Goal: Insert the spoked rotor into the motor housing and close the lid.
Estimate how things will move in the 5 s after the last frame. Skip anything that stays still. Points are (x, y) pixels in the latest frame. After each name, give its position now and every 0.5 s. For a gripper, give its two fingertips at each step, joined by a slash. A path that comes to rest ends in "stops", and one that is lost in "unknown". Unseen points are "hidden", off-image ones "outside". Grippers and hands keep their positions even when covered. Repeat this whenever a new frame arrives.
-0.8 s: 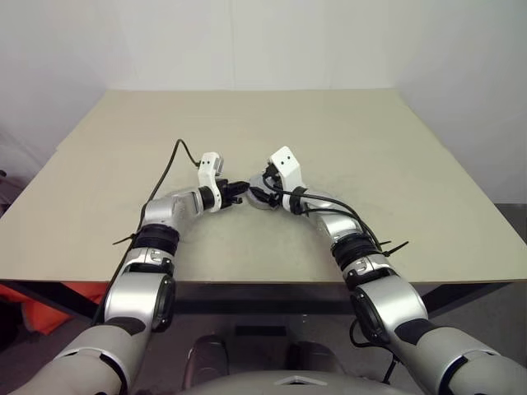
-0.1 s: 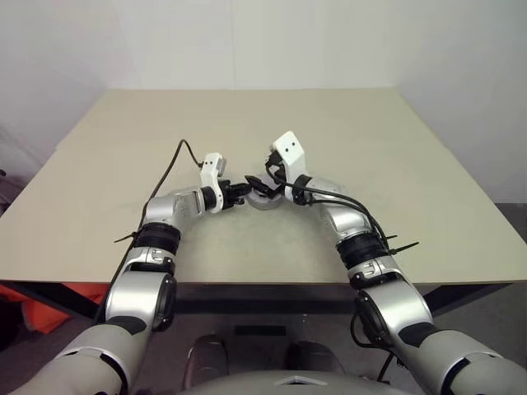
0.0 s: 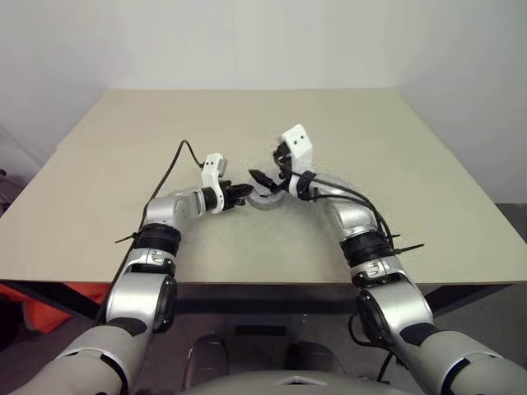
grey round motor housing: (265, 194) (265, 194) (263, 194) (260, 191) (256, 186) (253, 181) (252, 180) (250, 176) (246, 160) (235, 153) (226, 151)
grey round lid: (266, 186) (266, 186) (264, 185) (260, 183) (256, 178) (251, 173) (249, 172) (248, 169) (246, 152) (234, 145) (225, 142)
left gripper: (254, 188)/(249, 192) (255, 188)/(250, 192) (253, 188)/(248, 191) (248, 187)/(244, 190) (245, 186)/(241, 189) (242, 186)/(239, 189) (244, 185)/(240, 189) (230, 178)/(227, 182) (208, 168)/(206, 175) (207, 158)/(209, 173) (214, 149)/(217, 168)
right gripper: (249, 170)/(274, 154) (264, 180)/(283, 183) (268, 183)/(284, 200) (260, 177)/(274, 197) (260, 172)/(270, 189) (261, 174)/(266, 182) (260, 172)/(265, 180) (260, 168)/(264, 177) (260, 154)/(262, 168) (250, 147)/(253, 162) (242, 144)/(246, 159)

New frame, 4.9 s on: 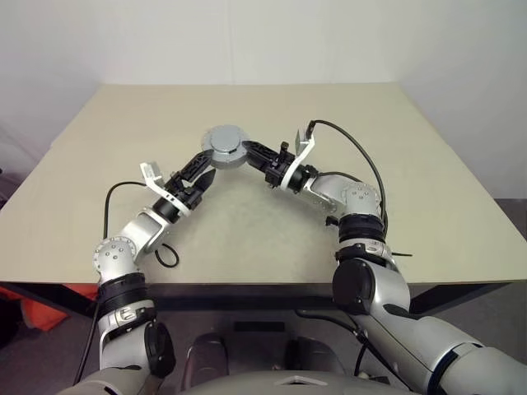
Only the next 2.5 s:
grey round motor housing: (226, 150) (226, 155) (225, 161) (192, 169) (158, 183) (151, 189)
grey round lid: (225, 141) (225, 147) (224, 156) (192, 164) (158, 177) (150, 182)
left gripper: (212, 150)/(216, 169) (222, 146)/(221, 165) (227, 147)/(223, 165) (192, 156)/(191, 170) (155, 167)/(158, 182) (103, 167)/(106, 182)
right gripper: (242, 142)/(246, 158) (242, 149)/(246, 163) (242, 148)/(249, 164) (251, 144)/(261, 161) (251, 144)/(261, 161) (245, 149)/(256, 165)

